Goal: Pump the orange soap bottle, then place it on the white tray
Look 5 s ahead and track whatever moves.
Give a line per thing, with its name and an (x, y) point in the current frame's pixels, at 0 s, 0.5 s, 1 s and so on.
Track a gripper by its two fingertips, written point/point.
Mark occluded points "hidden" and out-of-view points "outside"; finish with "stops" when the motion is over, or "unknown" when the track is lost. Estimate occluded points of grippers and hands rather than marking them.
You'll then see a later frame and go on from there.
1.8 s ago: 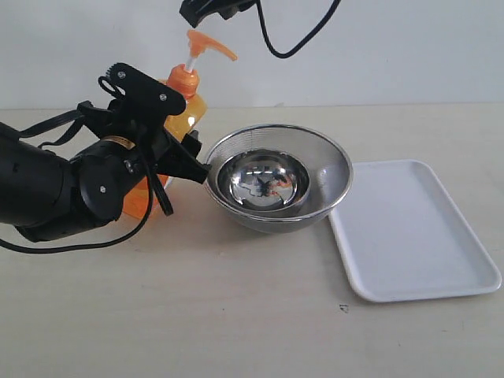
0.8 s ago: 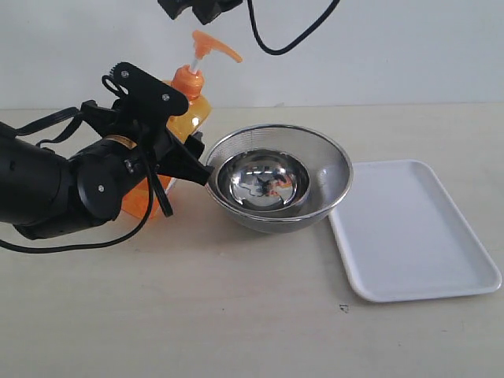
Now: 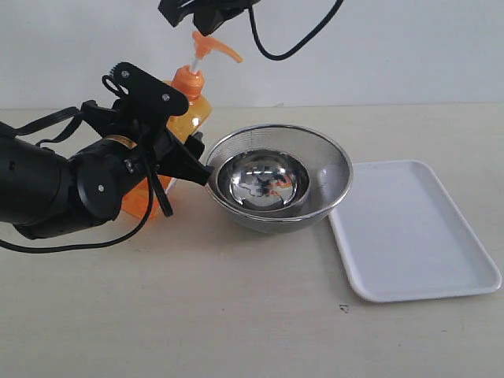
robot's right gripper: (203, 25)/(203, 25) (200, 31)/(200, 31) (198, 33)/(198, 33) (201, 42)/(201, 42) (201, 42)/(201, 42) (201, 44)/(201, 44) (201, 47)/(201, 47) (201, 47)/(201, 47) (210, 36)/(210, 36) outside outside

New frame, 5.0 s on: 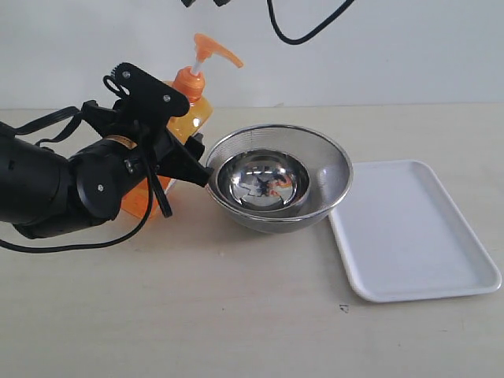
robot's right gripper: outside (214, 0)/(214, 0) (210, 24)/(210, 24) (208, 34)/(208, 34) (208, 43)/(208, 43) (208, 47)/(208, 47) (206, 48)/(206, 48) (206, 48)/(206, 48) (206, 49)/(206, 49) (205, 48)/(205, 48) outside

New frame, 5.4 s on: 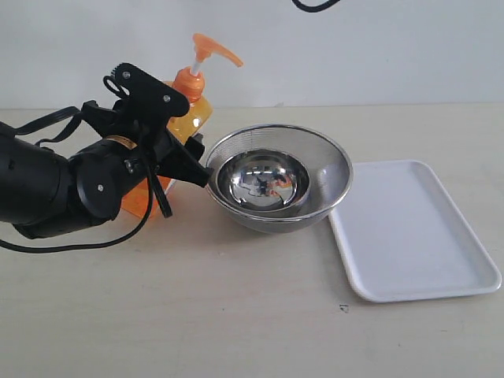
orange soap pump bottle: (169, 136) (167, 135) (151, 137) (145, 138) (144, 139) (144, 139) (144, 139) (146, 135) (148, 131) stops
robot's left gripper: (156, 115)/(197, 139) (154, 115)/(197, 137) (126, 119)/(174, 127) (120, 123)/(169, 128) (119, 126)/(168, 125) (118, 126)/(167, 124) (119, 126)/(168, 124) (127, 124)/(175, 124) (124, 113)/(174, 114) (124, 114)/(173, 114) (127, 117)/(176, 118)

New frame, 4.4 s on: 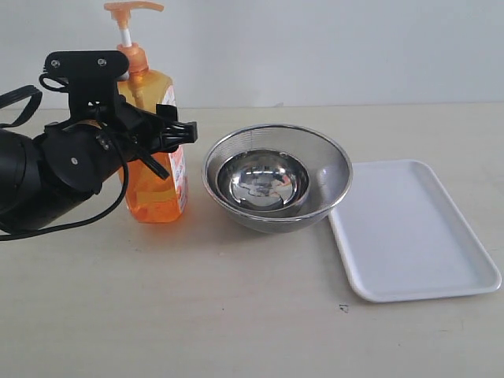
orange soap pump bottle: (149, 128) (150, 128) (150, 128) (151, 128) (140, 89) (150, 59) (198, 53) (269, 62) (339, 72) (382, 80) (398, 86)
robot's left gripper: (124, 114)/(173, 114) (125, 115)/(175, 116) (126, 113)/(176, 114) (127, 113)/(176, 115) (122, 92)/(174, 97) (122, 23)/(178, 28) (162, 2)/(217, 8) (256, 16)/(311, 26) (326, 34)/(384, 49) (370, 38)/(432, 55) (375, 42)/(438, 60)
robot's right gripper: outside outside (467, 11)/(467, 11) (404, 41)/(404, 41) outside outside outside outside outside outside outside

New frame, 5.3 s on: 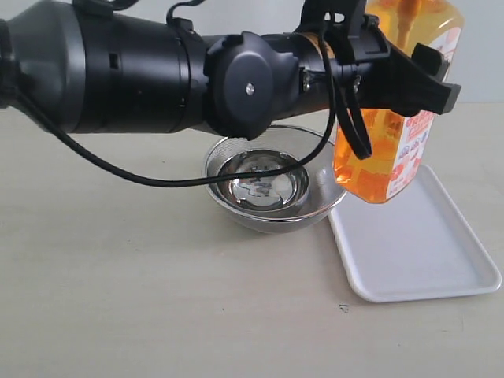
orange soap pump bottle: (398, 89) (415, 101) (431, 113) (442, 126) (433, 144) (426, 152) (421, 152) stops
robot's left gripper: (381, 52)/(443, 71) (419, 57)/(483, 77) (427, 87)/(485, 111) (433, 95)/(489, 118) (426, 117)/(475, 145) (421, 119)/(470, 146) (410, 124)/(459, 148) stops

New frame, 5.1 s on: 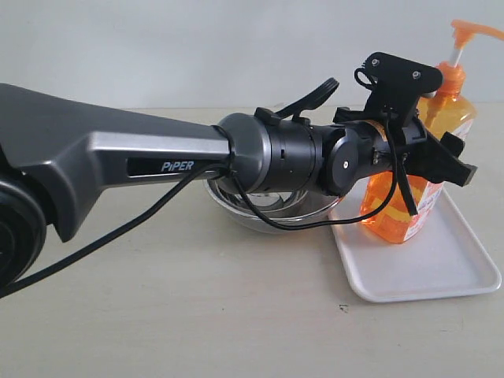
robot's left gripper: (410, 126)/(461, 148) (408, 125)/(463, 147) (413, 120)/(474, 141) (427, 71)/(496, 89) (427, 99)/(499, 123) (393, 87)/(449, 123) (391, 100)/(394, 103) (367, 107)/(369, 109) (367, 89)/(368, 91) (370, 113)/(372, 115) (371, 124)/(373, 126)

